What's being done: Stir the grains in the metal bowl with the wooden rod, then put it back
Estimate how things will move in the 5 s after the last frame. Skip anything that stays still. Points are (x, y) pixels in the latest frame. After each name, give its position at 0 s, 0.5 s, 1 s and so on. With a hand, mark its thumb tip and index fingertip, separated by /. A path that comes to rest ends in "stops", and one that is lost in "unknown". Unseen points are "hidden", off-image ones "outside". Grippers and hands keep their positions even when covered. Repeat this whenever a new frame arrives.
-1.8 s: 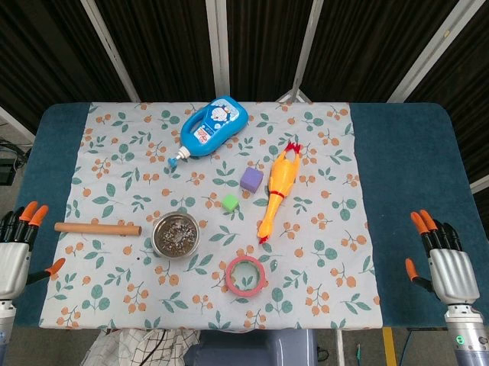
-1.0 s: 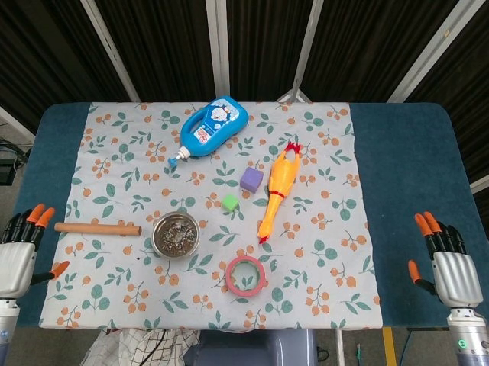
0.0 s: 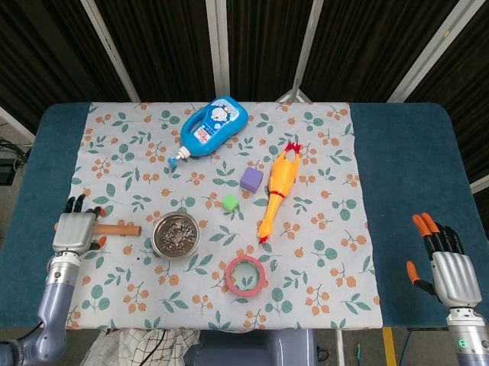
wooden rod: (98, 229) (98, 229) (98, 229) (99, 234) (101, 243) (105, 234) (112, 210) (140, 203) (157, 212) (168, 217) (178, 218)
left hand: (104, 239)/(102, 210) (118, 236)/(118, 213) (122, 236)/(122, 216) (125, 236)/(124, 218) (128, 234)/(125, 218) (128, 225)/(123, 212) (131, 203)/(120, 189) (151, 198)/(138, 181) (162, 209)/(150, 190) (172, 215)/(162, 196) (182, 216)/(173, 197)

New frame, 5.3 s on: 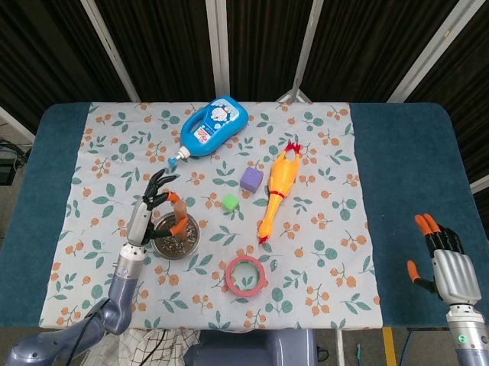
wooden rod: (180, 221) (180, 223) (183, 220) (184, 219) (175, 228) (173, 230) (169, 220) (134, 203) (102, 204) (86, 220) (83, 224)
left hand: (186, 218)/(178, 199) (185, 223)/(177, 203) (188, 220)/(180, 200) (188, 219)/(181, 200) (180, 228)/(171, 209) (178, 230)/(170, 210) (173, 222)/(167, 206) (149, 206)/(144, 191) (128, 206)/(123, 192) (114, 220)/(113, 206) (112, 227)/(113, 213)

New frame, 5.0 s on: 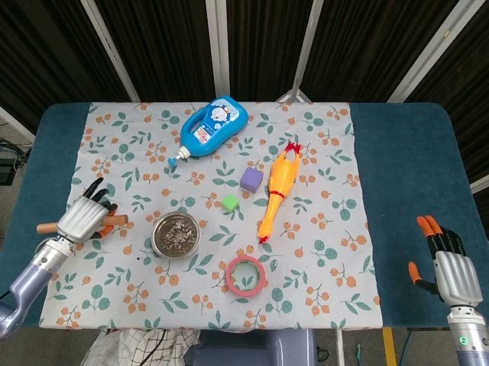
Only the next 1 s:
wooden rod: (83, 224) (96, 218) (96, 218)
left hand: (112, 227)/(113, 213) (115, 230)/(121, 203) (101, 229)/(100, 190)

